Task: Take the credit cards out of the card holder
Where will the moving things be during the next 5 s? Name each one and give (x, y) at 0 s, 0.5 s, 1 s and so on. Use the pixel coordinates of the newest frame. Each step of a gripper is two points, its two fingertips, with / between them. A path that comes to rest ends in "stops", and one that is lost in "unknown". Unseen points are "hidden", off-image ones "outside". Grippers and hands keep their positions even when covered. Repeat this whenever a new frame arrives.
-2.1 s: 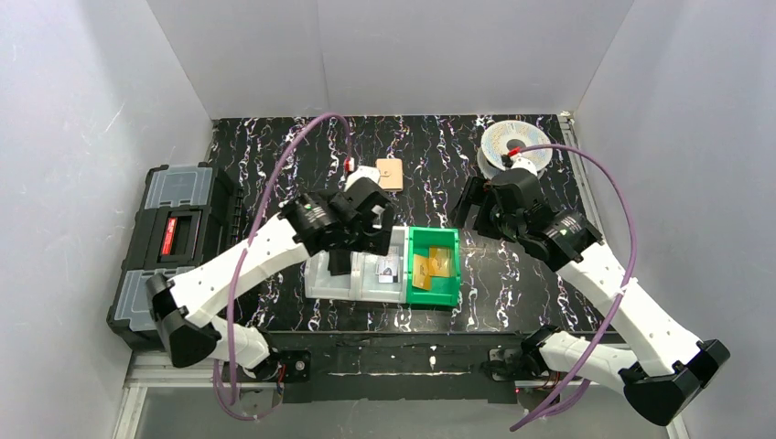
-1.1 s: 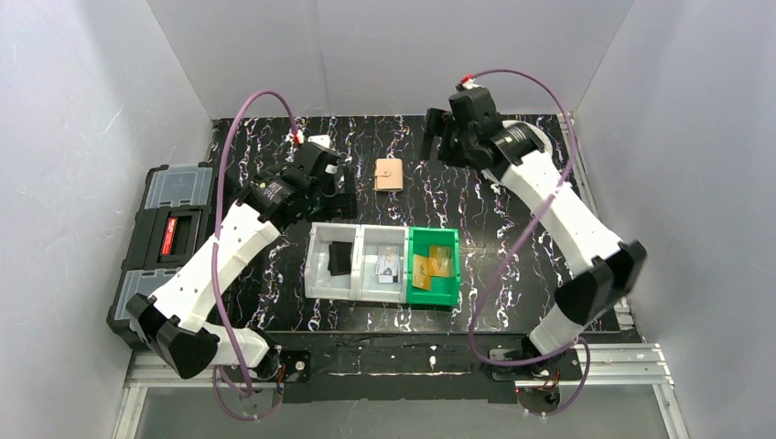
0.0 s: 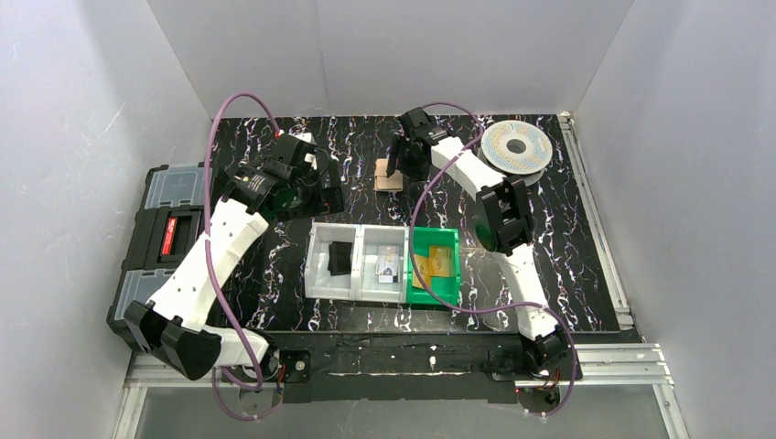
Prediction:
tan card holder: (389, 175) (387, 176) (382, 179) (381, 185) (379, 190) (378, 192) (378, 192) (378, 192) (377, 189) (373, 186) (356, 186)
left gripper: (341, 211)/(336, 181) (340, 211)/(336, 181) (347, 215)/(342, 186) (357, 206)/(363, 190) (365, 199)/(382, 194) (367, 198)/(382, 193) (366, 195)/(379, 191) (365, 190)/(375, 188) (360, 186)/(370, 184) (355, 176)/(365, 175) (336, 179)/(346, 178)
right gripper: (389, 176)/(407, 181) (391, 181)/(406, 185) (392, 186)/(405, 187) (391, 190)/(404, 192) (390, 195)/(403, 197) (387, 199)/(401, 203) (387, 200)/(401, 203) (388, 199)/(401, 203) (387, 195)/(401, 199) (384, 193)/(405, 200) (390, 204)/(412, 212)

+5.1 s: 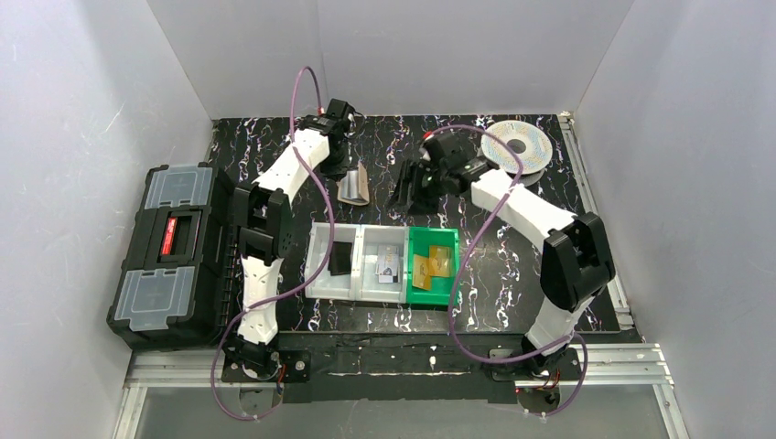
tan card holder: (354, 186) (350, 189) (348, 200) (344, 218) (333, 234) (327, 250) (334, 264) (339, 272) (343, 275) (340, 279) (335, 282)
white and green three-bin tray: (382, 264) (395, 265) (438, 264) (469, 262) stops
left gripper: (333, 179)/(343, 178) (327, 189)/(336, 186) (327, 208)/(335, 203) (324, 232)/(332, 225) (309, 241)/(319, 234) (297, 251)/(309, 244) (291, 262)/(306, 255) (293, 272)/(308, 266) (303, 282)/(314, 275) (305, 287)/(314, 280) (297, 280)/(308, 273)
right gripper: (390, 205)/(413, 213) (379, 253)/(404, 259) (422, 252)/(448, 260) (435, 247)/(461, 255) (373, 248)/(392, 248) (337, 251)/(351, 247) (353, 259)/(364, 258) (360, 265)/(370, 264) (361, 268)/(372, 267) (350, 270)/(363, 267) (338, 273)/(352, 270)

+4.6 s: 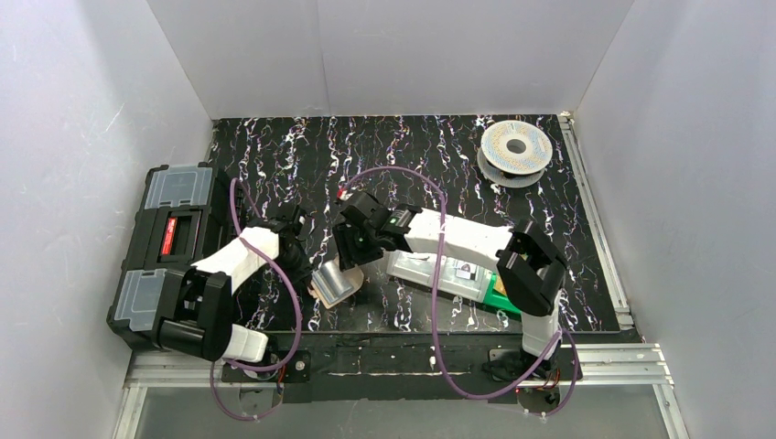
tan card holder: (336, 281) (335, 282) (335, 283) (336, 282) (344, 282) (352, 281) stops
left gripper: (303, 286)/(312, 280) (295, 277)/(306, 271) (287, 270)/(300, 262) (283, 269)/(297, 260) (299, 273)/(310, 266) (315, 281)/(324, 275) (318, 288)/(326, 282) stops
right gripper: (343, 269)/(356, 266) (336, 275)/(350, 271) (330, 279)/(344, 276) (328, 281)/(342, 279) (341, 278)/(353, 276) (353, 275)/(363, 273) (347, 279)/(359, 276) (339, 283)/(353, 279) (345, 280)/(357, 277) stops

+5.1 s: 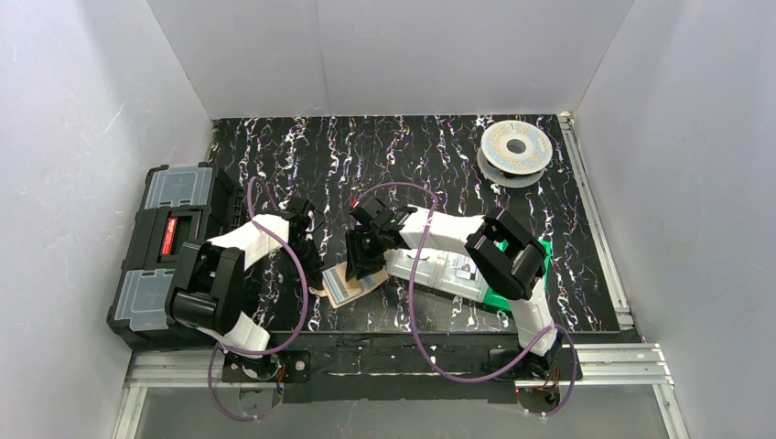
left gripper: (316, 290)/(324, 285) (310, 283)/(319, 278) (316, 277)/(325, 271) (321, 281)/(330, 276) (324, 284)/(333, 279) stops

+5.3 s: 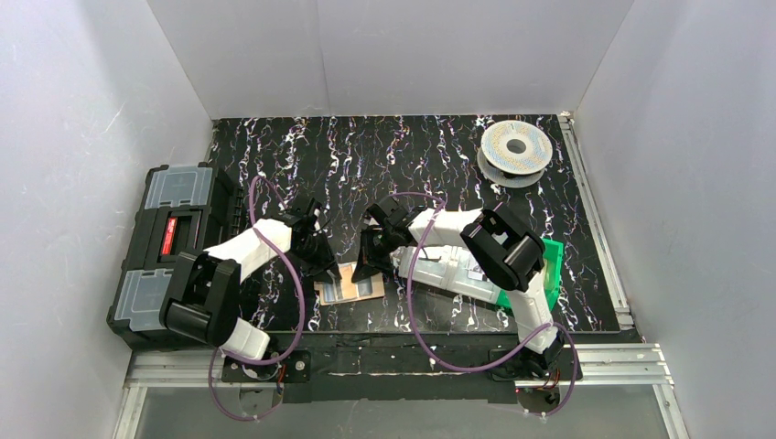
tan card holder: (350, 283) (351, 283) (352, 283) (355, 281) (356, 280) (358, 280) (358, 280) (355, 280) (350, 279) (340, 276) (334, 274)
left gripper: (327, 284)/(341, 278) (323, 287)/(336, 280) (318, 291)/(331, 283) (321, 292)/(333, 284) (321, 292)/(333, 285) (323, 291)/(334, 285) (326, 290)/(336, 284) (327, 287)/(337, 281) (330, 281)/(340, 277) (337, 272)/(348, 269) (338, 268)/(349, 265)

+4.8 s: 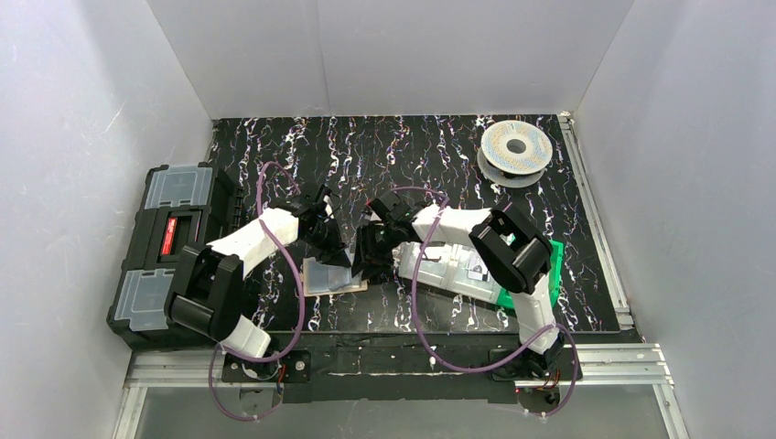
left gripper: (341, 267)/(352, 264) (335, 270)/(346, 266) (330, 272)/(340, 268) (327, 274)/(337, 270) (329, 276)/(339, 271) (329, 278)/(340, 273) (327, 281)/(337, 276) stops

